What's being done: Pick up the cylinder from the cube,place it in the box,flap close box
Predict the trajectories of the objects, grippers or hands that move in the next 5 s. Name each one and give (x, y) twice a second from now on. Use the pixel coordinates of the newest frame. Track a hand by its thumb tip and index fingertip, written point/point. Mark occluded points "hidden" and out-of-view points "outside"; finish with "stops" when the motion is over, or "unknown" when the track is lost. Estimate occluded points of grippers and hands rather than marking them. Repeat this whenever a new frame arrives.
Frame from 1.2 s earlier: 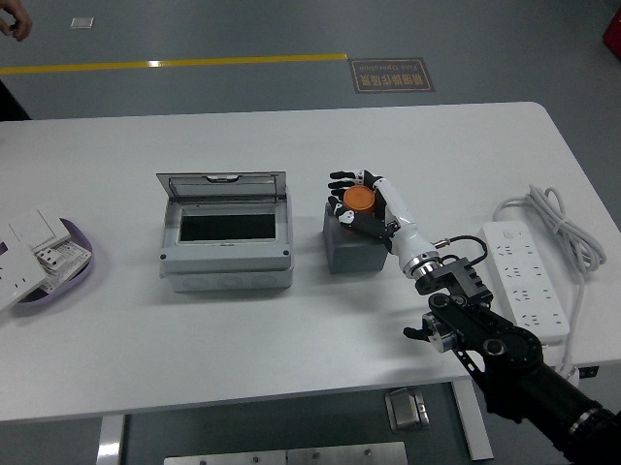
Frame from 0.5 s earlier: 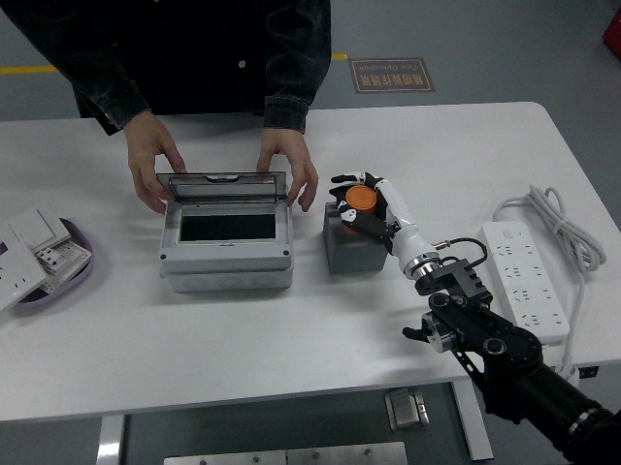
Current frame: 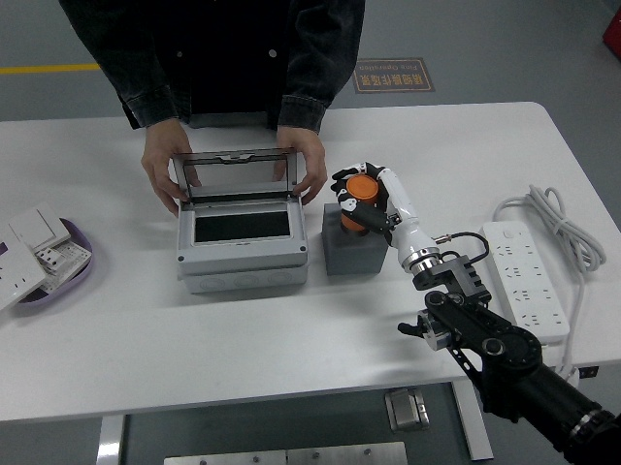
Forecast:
orange cylinder: (358, 202) (288, 179) (277, 181) (261, 206) (265, 219) (267, 222) (246, 231) (243, 234) stops
transparent box flap: (237, 174) (242, 175) (242, 175) (242, 175) (242, 175) (242, 175) (242, 175) (240, 183) (241, 189) (248, 219) (248, 219)
white and black robot hand: (340, 196)/(333, 176) (262, 185)/(249, 163) (245, 190)/(234, 173) (238, 224)/(225, 207) (244, 236)/(232, 216) (247, 240)/(224, 193) (225, 233)/(204, 185) (205, 173)/(203, 108) (234, 198)/(220, 155) (239, 230)/(222, 190) (277, 196)/(269, 158)
human hand on the left: (198, 185)/(185, 200) (204, 186)/(188, 202) (203, 187)/(188, 202) (203, 188)/(188, 201) (203, 188)/(188, 201) (203, 187)/(188, 201) (202, 186)/(188, 201) (203, 187)/(186, 202) (203, 187)/(186, 205) (184, 175)/(166, 202) (106, 124)/(83, 159)
human hand on the right: (278, 178)/(295, 192) (282, 175)/(303, 189) (282, 175)/(303, 189) (283, 175)/(304, 188) (283, 175)/(303, 187) (283, 175)/(303, 187) (283, 174)/(303, 187) (282, 175)/(305, 190) (282, 175)/(306, 190) (269, 166)/(296, 180) (222, 134)/(236, 144)

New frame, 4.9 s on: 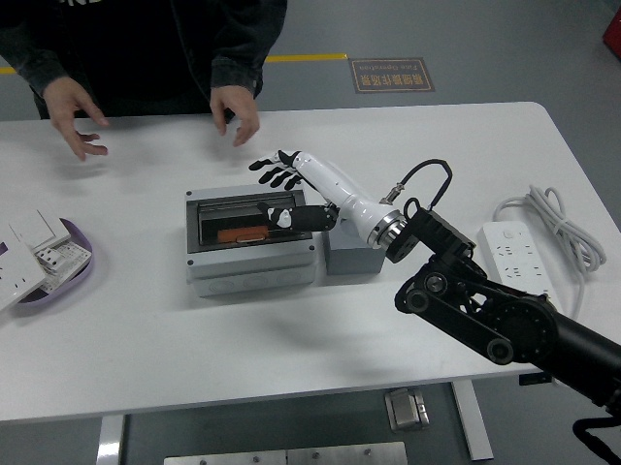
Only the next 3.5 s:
white and black robot hand: (260, 206)/(249, 168) (346, 154)/(349, 118) (450, 139)/(459, 114) (460, 133)/(469, 108) (460, 138)/(468, 114) (463, 141)/(471, 119) (474, 138)/(481, 118) (486, 112)/(494, 92)

